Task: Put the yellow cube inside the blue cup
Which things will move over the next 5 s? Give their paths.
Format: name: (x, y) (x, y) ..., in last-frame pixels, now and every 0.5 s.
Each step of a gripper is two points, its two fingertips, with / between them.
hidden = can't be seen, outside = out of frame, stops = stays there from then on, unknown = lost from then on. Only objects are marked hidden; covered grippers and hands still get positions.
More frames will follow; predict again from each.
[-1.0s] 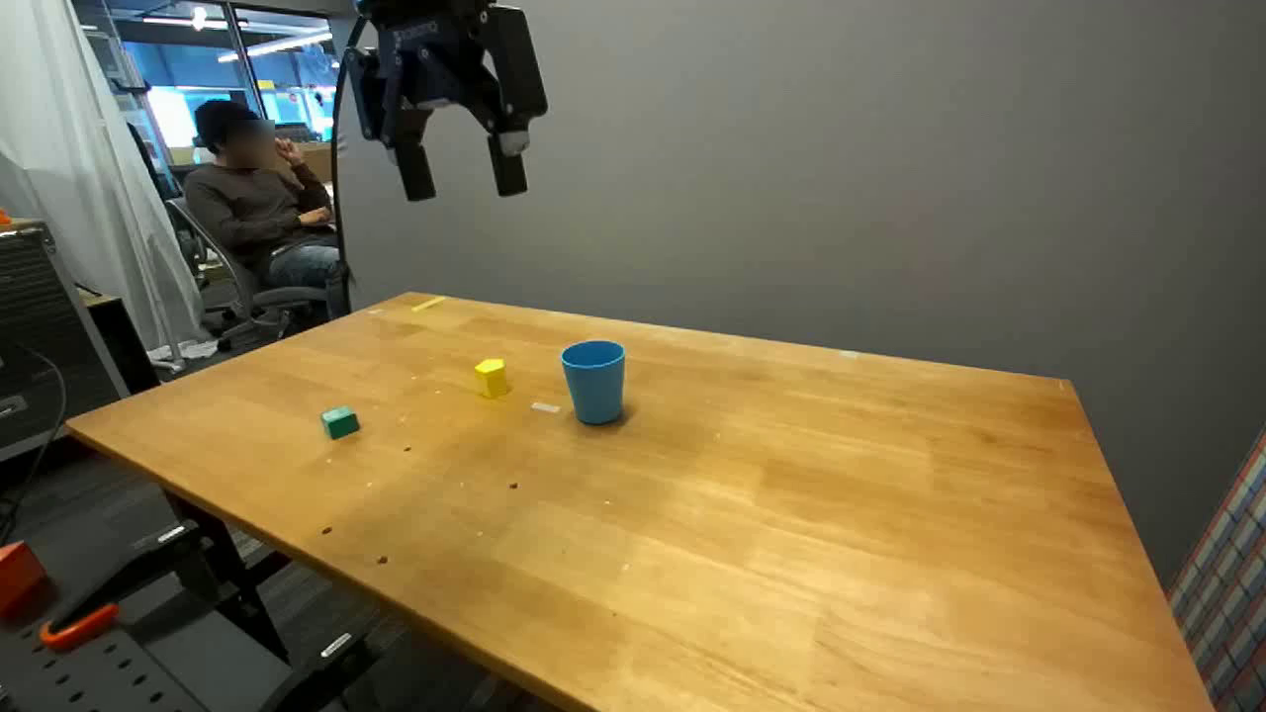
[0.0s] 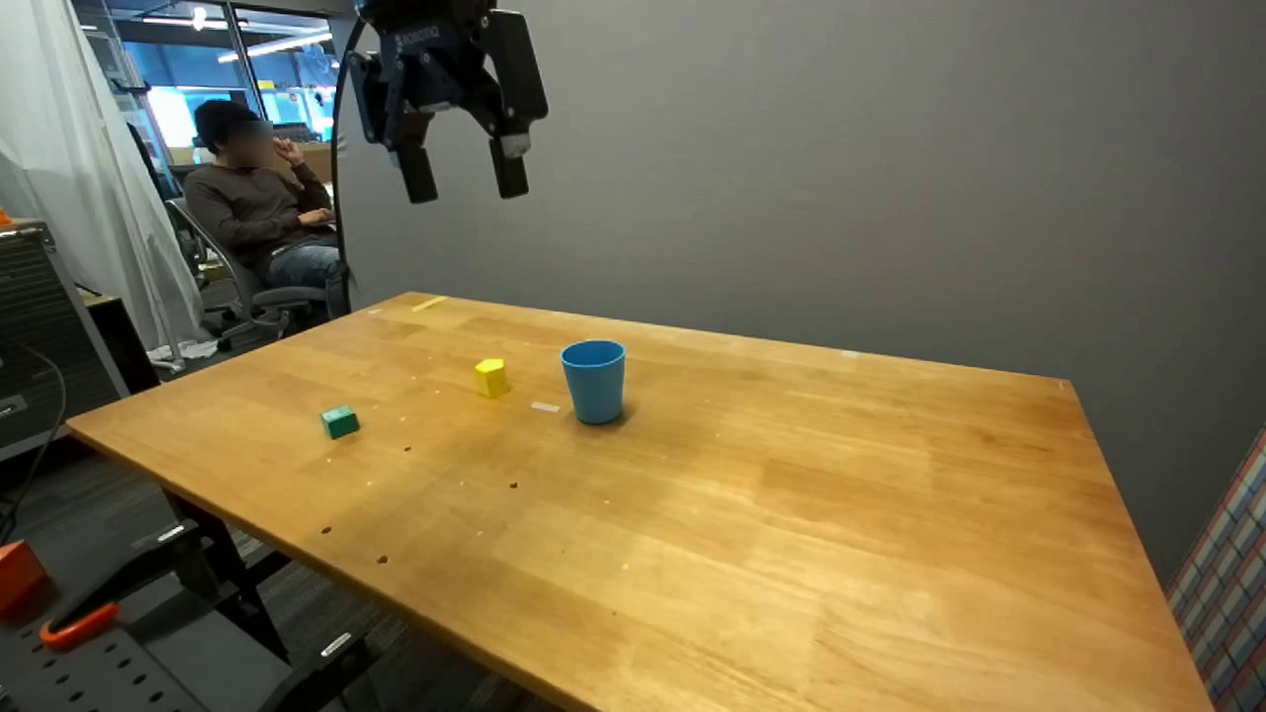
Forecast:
yellow block: (491, 378) (491, 378) (491, 378) (491, 378) (491, 378) (502, 378) (534, 335) (562, 324) (589, 318) hidden hidden
gripper: (514, 195)/(429, 203) (499, 263)/(428, 266) (473, 302)/(409, 302) (498, 341)/(438, 338) (515, 376)/(458, 371) (525, 383)/(493, 382) (550, 347)/(525, 346) (610, 271)/(584, 274) (614, 325)/(588, 325) (610, 359)/(583, 358) (591, 319)/(536, 315)

